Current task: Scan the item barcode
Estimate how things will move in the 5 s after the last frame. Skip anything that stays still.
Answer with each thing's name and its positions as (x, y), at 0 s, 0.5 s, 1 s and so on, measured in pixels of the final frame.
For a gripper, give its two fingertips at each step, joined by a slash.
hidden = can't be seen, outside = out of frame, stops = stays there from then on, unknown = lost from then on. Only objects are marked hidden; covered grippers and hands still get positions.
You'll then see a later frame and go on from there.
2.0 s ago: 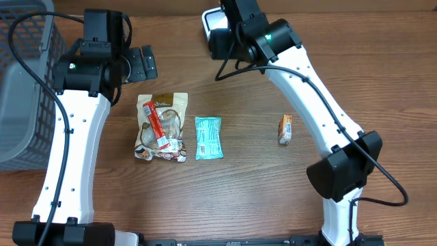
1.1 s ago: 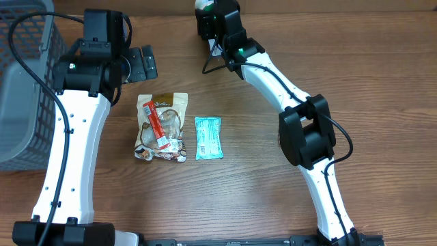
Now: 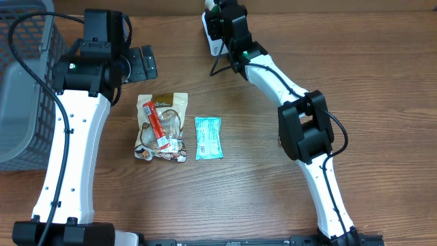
jar with green lid: (212, 5) hidden (318, 77) (324, 99) (331, 121) (332, 128) stops
small orange packet: hidden (285, 129) (285, 129) (285, 129) (285, 129) (285, 129) (285, 129) (280, 129) (268, 130) stops
robot's right gripper: (211, 10)/(229, 6) outside (309, 78)/(331, 83) (321, 117)/(340, 124) (318, 129)/(347, 141) (316, 110)/(331, 116) (291, 118)/(303, 122) (271, 128)/(284, 131) (257, 126)/(269, 128) (274, 130)/(285, 132) (273, 128)/(283, 131)

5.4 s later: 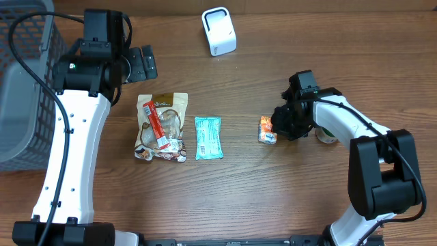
small orange packet: (268, 130) (267, 131) (266, 113) (277, 60) (285, 15) hidden hidden hidden hidden hidden (264, 63)
robot's right gripper: (274, 131)/(277, 131) (274, 133)/(274, 133) (273, 114)/(273, 114) (288, 58)/(288, 58) (287, 4)/(287, 4) outside (236, 8)/(236, 8) (226, 13)/(226, 13) (225, 13)/(225, 13) (226, 20)/(227, 20) (272, 62)/(272, 62)

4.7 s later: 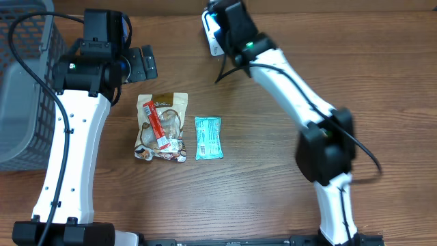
small orange packet: hidden (276, 81) (296, 112) (299, 115) stops
robot's left gripper: (110, 69)/(149, 62) (110, 69)/(149, 62) (110, 69)/(149, 62) (110, 69)/(149, 62) (110, 69)/(149, 62) (124, 78)/(160, 70) (178, 115)/(178, 115) (191, 124)/(191, 124) (191, 128)/(192, 128) (191, 127)/(193, 127) (203, 131)/(204, 131)
robot's right gripper: (236, 24)/(236, 24) (289, 92)/(289, 92) (300, 108)/(304, 108) (281, 101)/(302, 103) (232, 110)/(252, 110) (235, 114)/(254, 116) (240, 120)/(260, 121) (240, 120)/(259, 121) (245, 120)/(263, 121) stops

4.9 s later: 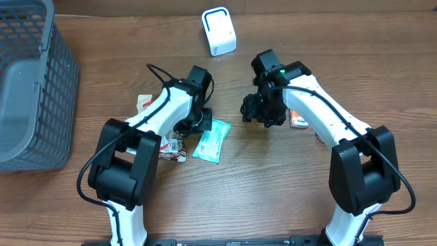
teal packet: (212, 140) (215, 143) (217, 145) (218, 145) (219, 145) (219, 145) (219, 145) (217, 144) (215, 143) stops
robot's left gripper: (199, 132)/(200, 132) (203, 131)/(204, 131) (197, 137)/(202, 137) (197, 145)/(202, 145) (199, 146)/(201, 146) (190, 138)/(200, 138) (200, 152)/(208, 153) (200, 152)/(208, 153) (197, 150)/(205, 151) (189, 136)/(197, 137) (192, 140)/(199, 140)
robot's right gripper: (245, 120)/(264, 122) (239, 123)/(259, 125) (235, 126)/(254, 129) (233, 133)/(250, 136) (225, 133)/(241, 137) (224, 134)/(240, 137) (224, 133)/(240, 136) (224, 137)/(233, 139) (224, 138)/(228, 139) stops

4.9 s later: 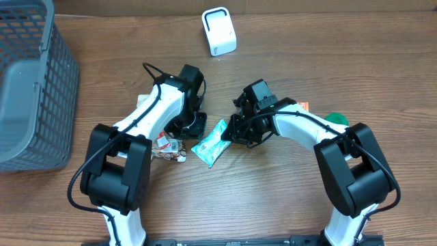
teal packet: (213, 143) (213, 143) (213, 143) (214, 138) (218, 117) hidden hidden hidden (229, 7) (221, 14) (217, 15)
robot's left gripper: (190, 138)/(198, 139) (192, 144)/(199, 144) (185, 135)/(188, 135) (158, 73)/(172, 71) (130, 74)/(164, 66) stops
robot's right gripper: (223, 139)/(227, 140) (223, 139)/(227, 140) (225, 140)/(225, 140) (224, 138)/(225, 139) (234, 91)/(234, 91) (243, 10)/(244, 10) outside (232, 5)/(233, 4) (232, 7)/(233, 6) (227, 20)/(227, 20) (223, 23)/(224, 23)

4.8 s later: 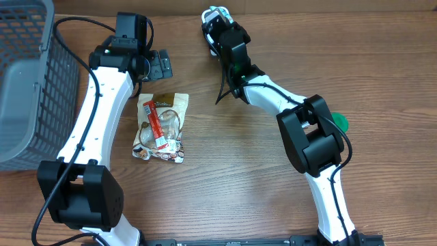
teal packet: (218, 15) (215, 16) (235, 24) (265, 104) (271, 125) (273, 127) (281, 127) (284, 126) stops
robot's right gripper: (225, 22)/(225, 21) (222, 24)/(222, 23) (240, 20)/(240, 20) (271, 114)/(272, 113) (260, 111)/(285, 104) (250, 124)/(257, 124) (267, 130)/(274, 131) (224, 106)/(238, 106) (156, 124)/(178, 114) (150, 129)/(163, 121) (156, 135)/(165, 129)

